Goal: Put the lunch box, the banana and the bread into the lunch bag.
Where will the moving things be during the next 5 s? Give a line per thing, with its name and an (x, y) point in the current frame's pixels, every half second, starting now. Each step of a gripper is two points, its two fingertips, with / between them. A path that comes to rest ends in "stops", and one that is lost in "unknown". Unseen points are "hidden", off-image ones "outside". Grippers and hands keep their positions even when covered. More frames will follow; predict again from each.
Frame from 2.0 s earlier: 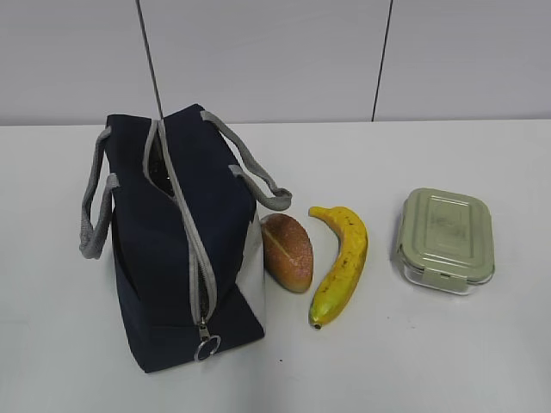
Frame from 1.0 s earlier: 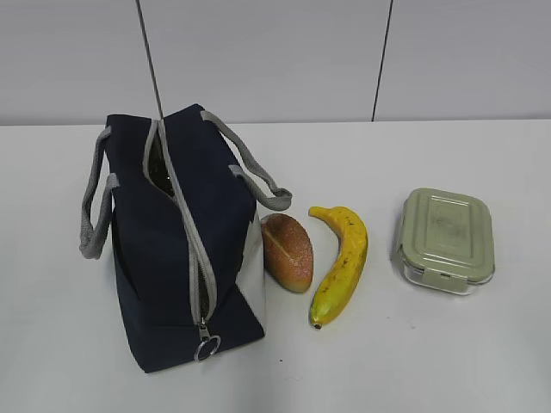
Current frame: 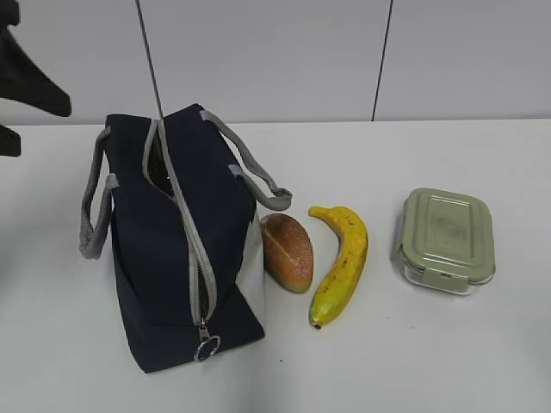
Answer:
navy lunch bag: (183, 238) (183, 238) (181, 239) (188, 241) (192, 236) (194, 229) (195, 224) stops
robot's left gripper: (24, 145)/(64, 113) (114, 171)/(154, 147) (114, 174)/(134, 165) (151, 182)/(151, 182) (156, 155)/(156, 155) stops
robot's right gripper: outside outside outside outside outside outside outside (528, 283)/outside (499, 250)/(538, 266) (491, 217)/(525, 232) (469, 237)/(509, 258)

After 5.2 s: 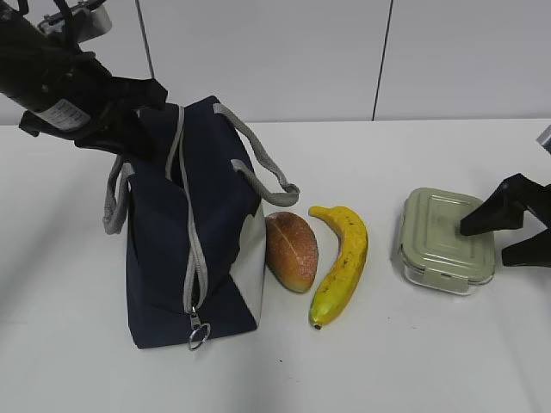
navy lunch bag: (195, 224) (195, 224) (195, 224) (195, 224) (201, 220) (206, 219) (209, 220) (212, 220) stops
green-lidded lunch box: (446, 240) (446, 240) (433, 239) (418, 218) (385, 151) (348, 136) (313, 141) (278, 146) (263, 167) (248, 175) (233, 170)
brown bread roll: (291, 251) (291, 251) (291, 251) (291, 251) (293, 251) (295, 251) (297, 251) (299, 251) (301, 251) (303, 251) (305, 251)
robot's left gripper: (156, 156)/(156, 156) (156, 156)/(156, 156) (156, 156)/(156, 156) (156, 156)/(156, 156) (166, 151)/(166, 151) (180, 142)/(180, 142) stops
robot's right gripper: (462, 236)/(500, 259) (447, 240)/(478, 265) (436, 239)/(459, 263) (433, 230)/(448, 249) (411, 148)/(420, 170) (326, 56)/(337, 84) (281, 91)/(297, 115) (292, 138)/(311, 158) (259, 165)/(285, 180) (259, 169)/(287, 179) (228, 157)/(256, 172)

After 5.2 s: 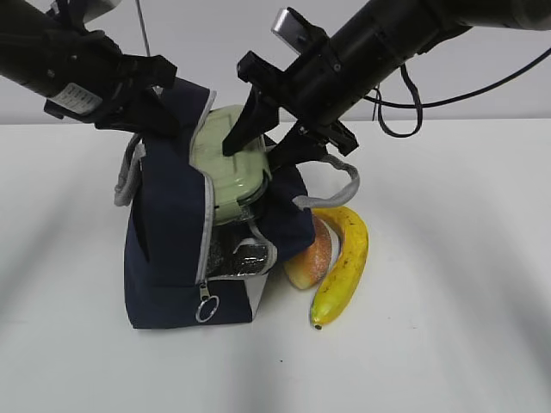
green-lidded lunch box: (226, 168) (216, 186) (209, 200) hidden hidden hidden (214, 225) stops
yellow banana: (345, 262) (345, 262) (345, 262) (345, 262) (345, 262) (345, 262) (345, 262) (345, 262) (345, 262) (345, 262) (354, 240)
robot's left gripper: (181, 135)/(181, 135) (184, 133)/(184, 133) (186, 133)/(186, 133) (185, 134)/(185, 134) (185, 134)/(185, 134) (183, 145)/(183, 145) (181, 148)/(181, 148) (181, 150)/(181, 150) (181, 153)/(181, 153) stops
robot's right gripper: (225, 152)/(253, 168) (208, 164)/(235, 180) (201, 202)/(227, 216) (195, 219)/(223, 232) (187, 216)/(226, 232) (240, 148)/(281, 152) (331, 148)/(378, 141) (374, 243)/(424, 238) (330, 246)/(373, 248) (334, 231)/(375, 236) (333, 250)/(368, 253)

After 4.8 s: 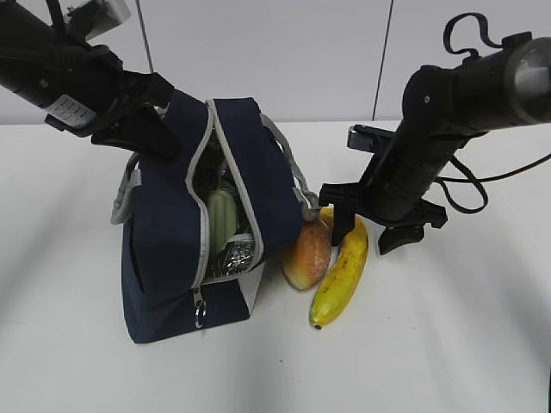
yellow banana: (345, 262) (367, 206) (389, 149) (264, 123) (231, 168) (231, 185) (205, 190) (193, 202) stops
robot's left gripper: (180, 155)/(180, 155) (180, 155)/(180, 155) (179, 157)/(179, 157) (178, 158)/(178, 158) (171, 154)/(171, 154) (169, 151)/(169, 151) (169, 151)/(169, 151) (168, 152)/(168, 152) stops
robot's right gripper: (331, 244)/(371, 248) (345, 244)/(367, 245) (375, 129)/(400, 125) (230, 83)/(253, 93) (229, 163)/(250, 169) (210, 173)/(233, 177) (184, 164)/(232, 173) (238, 124)/(283, 125) (306, 215)/(350, 205) (295, 241)/(342, 231) (297, 276)/(345, 262)

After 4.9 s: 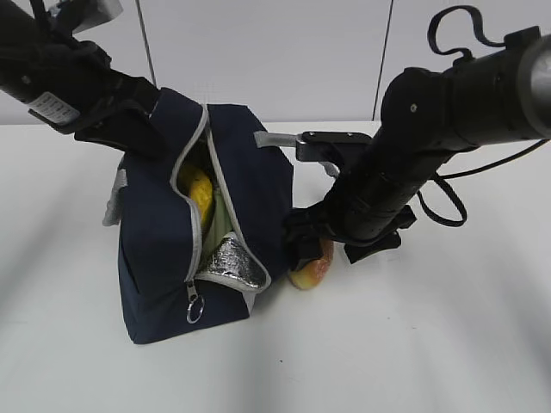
navy lunch bag: (202, 217) (199, 215) (196, 214) (193, 213) (195, 213) (198, 212) (203, 209) (207, 206) stops
brown bread roll: (308, 252) (301, 253) (295, 253) (288, 254) (340, 244) (353, 227) (291, 197) (229, 168) (218, 187) (220, 201) (221, 202)
robot's left gripper: (166, 155)/(166, 155) (166, 155)/(166, 155) (165, 157)/(165, 157) (165, 157)/(165, 157) (164, 158)/(164, 158) (164, 158)/(164, 158) (163, 136)/(163, 136) stops
robot's right gripper: (289, 268)/(338, 256) (313, 295)/(359, 277) (272, 256)/(318, 246) (261, 251)/(303, 241) (305, 259)/(337, 244) (372, 201)/(408, 180) (256, 102)/(298, 104) (207, 156)/(244, 163) (185, 148)/(234, 153) (247, 117)/(295, 107) (268, 157)/(309, 147)

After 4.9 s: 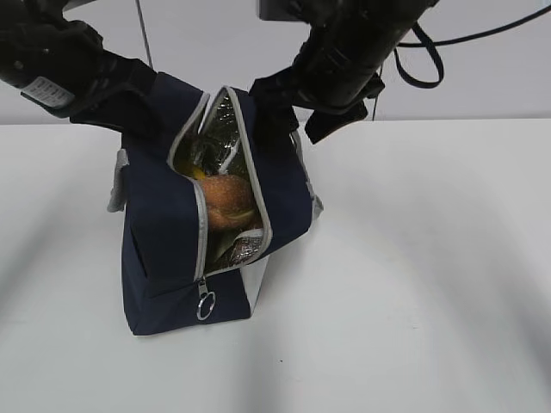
navy lunch bag: (209, 204) (212, 205) (220, 192) (288, 174) (302, 193) (297, 195) stops
green-lidded lunch box: (215, 231) (215, 231) hidden hidden (301, 215) hidden hidden hidden hidden hidden hidden
yellow banana: (191, 206) (191, 206) (211, 201) (282, 183) (285, 200) hidden hidden hidden hidden hidden hidden
brown bread roll: (220, 202) (221, 202) (231, 206) (295, 209) (310, 222) hidden hidden hidden hidden hidden hidden
robot's left gripper: (162, 134)/(162, 134) (162, 134)/(162, 134) (180, 122)/(180, 122) (250, 112)/(250, 112) (260, 126)/(260, 126) (234, 123)/(269, 109) (189, 112)/(224, 106) (160, 169)/(191, 169) (159, 172)/(190, 173) (159, 175)/(188, 176) (154, 179)/(183, 182)
robot's right gripper: (261, 147)/(303, 137) (270, 174)/(283, 173) (284, 145)/(285, 145) (338, 113)/(338, 113) (333, 143)/(334, 143) (322, 117)/(361, 113) (361, 137)/(401, 129) (366, 306)/(389, 270) (348, 367)/(368, 330) (313, 396)/(324, 352) (296, 367)/(309, 326)

